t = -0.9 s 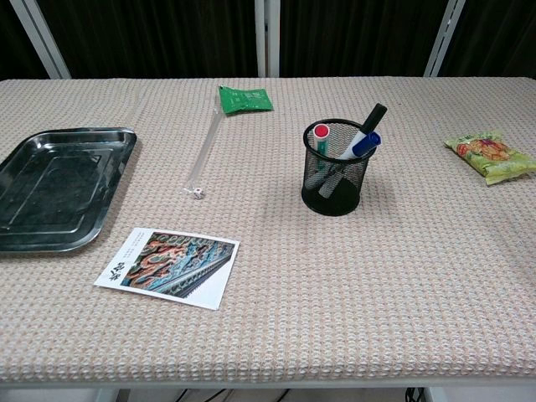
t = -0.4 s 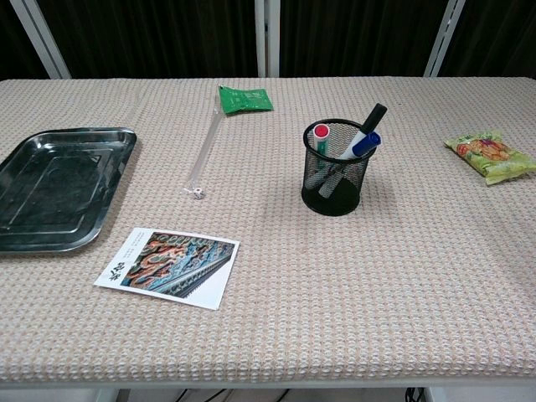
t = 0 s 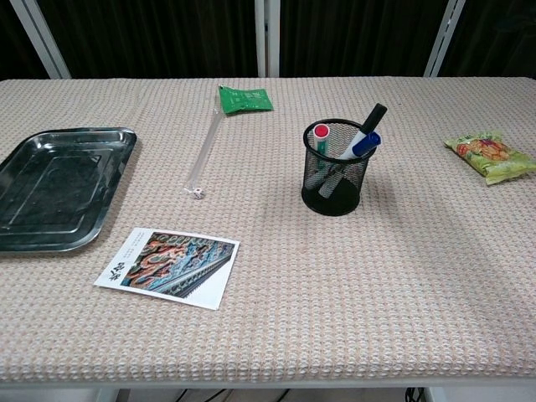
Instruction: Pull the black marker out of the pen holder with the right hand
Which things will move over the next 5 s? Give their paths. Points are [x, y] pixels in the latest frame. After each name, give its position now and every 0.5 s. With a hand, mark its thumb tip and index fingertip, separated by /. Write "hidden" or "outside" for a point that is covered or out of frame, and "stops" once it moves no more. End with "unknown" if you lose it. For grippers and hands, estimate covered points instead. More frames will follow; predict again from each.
white marker with black cap: [353, 150] [353, 150] [353, 150] [353, 150] [352, 149] [354, 142] [382, 92] [414, 71] [416, 105] [375, 134] [348, 152]
right robot hand: outside [396, 123]/[356, 76] [388, 122]/[360, 95] [382, 122]/[364, 107] [380, 119]/[369, 111] [380, 113]/[371, 105] [413, 60]/[403, 52] [446, 38]/[435, 30] [435, 78]/[425, 70] [388, 96]/[372, 60] [370, 94]/[346, 16]

